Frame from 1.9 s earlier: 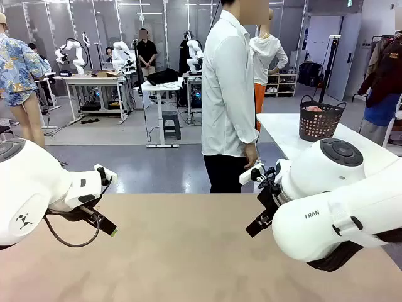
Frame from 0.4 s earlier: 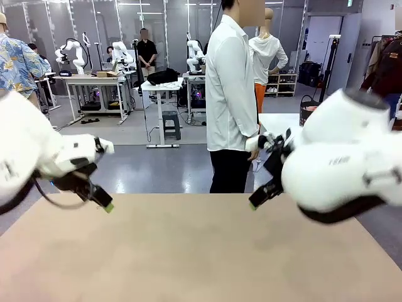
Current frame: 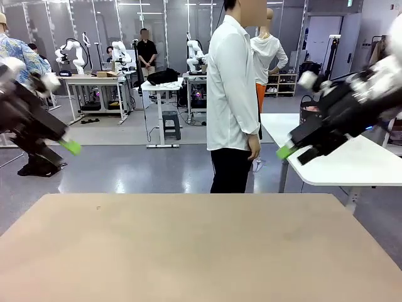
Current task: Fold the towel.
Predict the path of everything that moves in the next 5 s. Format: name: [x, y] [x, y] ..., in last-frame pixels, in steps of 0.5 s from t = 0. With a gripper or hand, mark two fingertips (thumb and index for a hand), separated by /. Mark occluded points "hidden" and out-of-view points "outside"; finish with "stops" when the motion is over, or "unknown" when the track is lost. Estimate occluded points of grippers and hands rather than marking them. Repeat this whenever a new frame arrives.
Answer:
black perforated basket: [320, 121] [320, 121] [320, 121] [308, 122] [296, 124] [270, 148] [264, 181] [282, 193] [281, 193] [288, 194] [293, 194]
pink towel: [318, 122] [318, 122] [318, 122] [307, 123] [296, 124] [271, 151] [266, 181] [283, 193] [281, 195] [233, 152] [207, 183]
hand on the left: [259, 154]/[250, 159] [278, 138]/[276, 144] [324, 103]/[331, 107] [301, 115]/[307, 121] [278, 127]/[283, 135] [243, 134]/[245, 150] [232, 148]/[229, 170] [280, 157]/[289, 164] [282, 178]/[283, 186] [197, 121]/[192, 129] [146, 157]/[136, 167]
hand on the right: outside outside [300, 108]/[301, 113] [288, 109]/[288, 115] [276, 110]/[275, 117] [264, 126]/[267, 127] [273, 150]/[278, 147] [300, 165]/[302, 159] [300, 165]/[303, 160] [306, 165]/[310, 160] [310, 166]/[315, 160]
robot's left gripper: [78, 152]/[61, 162] outside outside outside stops
robot's right gripper: [301, 164]/[282, 159] [384, 157]/[387, 128] outside outside stops

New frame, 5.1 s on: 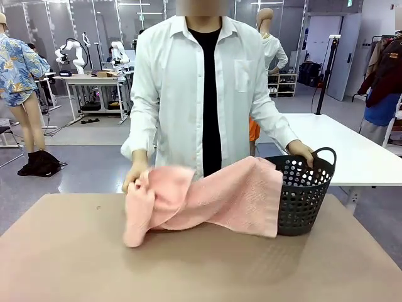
pink towel: [206, 201] [151, 222] [153, 210] [163, 196] [183, 201] [165, 187] [171, 187] [177, 185] stops
hand on the left: [143, 179]/[132, 191] [109, 193]/[83, 199] [159, 159]/[155, 164] [155, 150]/[153, 155] [144, 171]/[142, 176] [94, 136]/[93, 145] [93, 124]/[95, 135] [100, 114]/[102, 124] [102, 116]/[106, 128] [102, 114]/[106, 126] [99, 115]/[103, 128]
hand on the right: [311, 167]/[315, 160] [312, 165]/[315, 159] [214, 137]/[225, 138] [197, 145]/[197, 150] [212, 163]/[215, 169] [228, 131]/[225, 139] [251, 114]/[244, 123] [256, 115]/[250, 124] [259, 111]/[254, 120] [261, 114]/[254, 123] [263, 115]/[258, 124]
robot's right gripper: outside outside outside outside outside outside outside outside outside outside [395, 38]/[401, 42]

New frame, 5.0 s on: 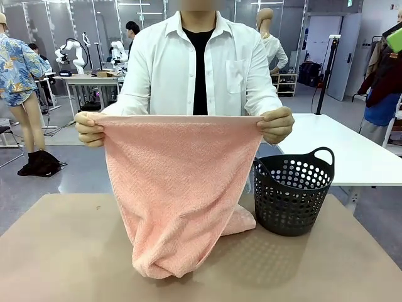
hand on the left: [99, 115]/[103, 128] [99, 114]/[103, 127] [99, 115]/[100, 129] [97, 114]/[98, 127] [93, 112]/[94, 125] [91, 110]/[93, 122] [91, 109]/[94, 121] [92, 108]/[96, 120] [93, 109]/[99, 121] [92, 110]/[102, 124] [97, 125]/[109, 140]
hand on the right: [263, 115]/[258, 124] [264, 114]/[260, 124] [265, 114]/[262, 123] [263, 113]/[261, 123] [262, 111]/[260, 120] [260, 109]/[257, 117] [260, 107]/[257, 115] [260, 107]/[257, 115] [260, 109]/[256, 118] [259, 111]/[252, 120] [249, 133]/[239, 147]
robot's left gripper: outside outside [10, 56]/[23, 33] [80, 89]/[90, 59] [93, 104]/[102, 76] [105, 123]/[113, 98] [114, 140]/[120, 120] [118, 137]/[122, 126] [120, 132]/[121, 130] stops
robot's right gripper: [395, 38]/[401, 42] outside [317, 48]/[321, 70] [258, 67]/[262, 94] [241, 85]/[244, 110] [231, 98]/[234, 120] [230, 124]/[231, 141] [227, 139]/[227, 146] [227, 145]/[227, 146] [226, 140]/[226, 141] [225, 141]/[225, 142]

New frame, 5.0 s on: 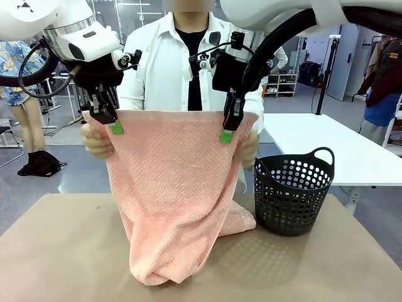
pink towel: [174, 189] [171, 189] [176, 169] [174, 165] [172, 163] [171, 168] [172, 173] [172, 173] [172, 174] [174, 171] [175, 170]
hand on the left: [97, 125]/[109, 140] [124, 230]/[119, 245] [128, 206]/[130, 218] [131, 188]/[138, 198] [136, 176]/[146, 186] [151, 190]/[160, 203] [166, 190]/[176, 201] [185, 172]/[193, 181] [199, 135]/[204, 142] [203, 87]/[201, 94] [212, 80]/[212, 87]
hand on the right: [249, 133]/[239, 147] [213, 217]/[214, 232] [209, 186]/[202, 197] [211, 173]/[204, 183] [212, 170]/[207, 180] [209, 206]/[212, 219] [212, 211]/[209, 227] [225, 193]/[219, 206] [236, 174]/[227, 185] [234, 164]/[226, 173] [231, 129]/[224, 137]

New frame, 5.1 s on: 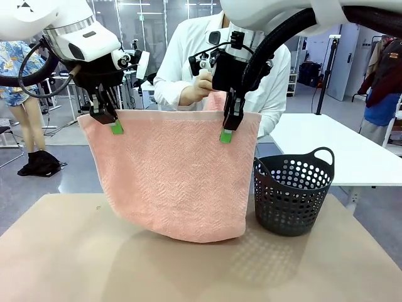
hand on the left: [214, 80]/[215, 88] [199, 78]/[195, 84] [137, 84]/[137, 93] [94, 100]/[96, 112] [91, 108]/[96, 120] [91, 109]/[96, 120] [95, 108]/[98, 120] [97, 105]/[100, 117] [97, 100]/[100, 112] [97, 97]/[100, 107] [99, 95]/[99, 104]
hand on the right: [231, 121]/[224, 128] [237, 113]/[232, 121] [247, 109]/[247, 117] [255, 107]/[257, 115] [256, 112]/[253, 122] [257, 112]/[252, 123] [258, 111]/[253, 120] [259, 107]/[254, 116] [261, 103]/[256, 111] [263, 99]/[257, 107] [263, 98]/[257, 106]
robot's left gripper: [119, 132]/[120, 131] [119, 132]/[120, 131] [119, 132]/[120, 131] [119, 132]/[120, 131] [119, 132]/[120, 131] [119, 133]/[120, 130] [117, 136]/[121, 123] [112, 125]/[118, 103] [109, 112]/[115, 85] [122, 121]/[127, 97] [126, 129]/[129, 114]
robot's right gripper: [225, 141]/[225, 142] [225, 141]/[225, 142] [225, 141]/[225, 142] [225, 141]/[225, 142] [225, 141]/[225, 142] [225, 141]/[225, 142] [227, 133]/[227, 139] [231, 111]/[231, 128] [235, 97]/[235, 118] [227, 104]/[227, 122] [227, 120]/[227, 133]

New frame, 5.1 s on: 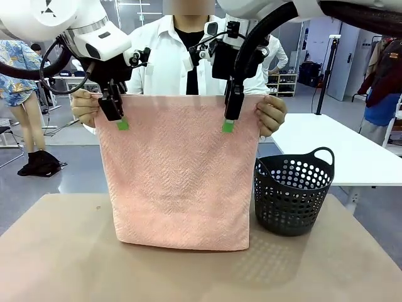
pink towel: [179, 170] [179, 172] [178, 173] [179, 172] [180, 172] [180, 149] [179, 147] [178, 143] [178, 140] stops
hand on the left: [99, 94]/[99, 104] [99, 96]/[100, 106] [96, 113]/[106, 127] [111, 171]/[114, 184] [126, 230]/[122, 240] [137, 194]/[138, 200] [136, 159]/[138, 169] [116, 124]/[118, 135] [102, 108]/[104, 120] [95, 99]/[98, 113] [96, 99]/[100, 111]
hand on the right: [263, 98]/[257, 106] [262, 99]/[256, 107] [257, 123]/[251, 134] [252, 172]/[250, 185] [247, 222]/[249, 236] [242, 186]/[241, 196] [246, 151]/[242, 161] [254, 121]/[253, 132] [258, 107]/[260, 118] [257, 100]/[256, 111] [256, 102]/[248, 111]
robot's left gripper: [125, 129]/[128, 114] [125, 126]/[126, 121] stops

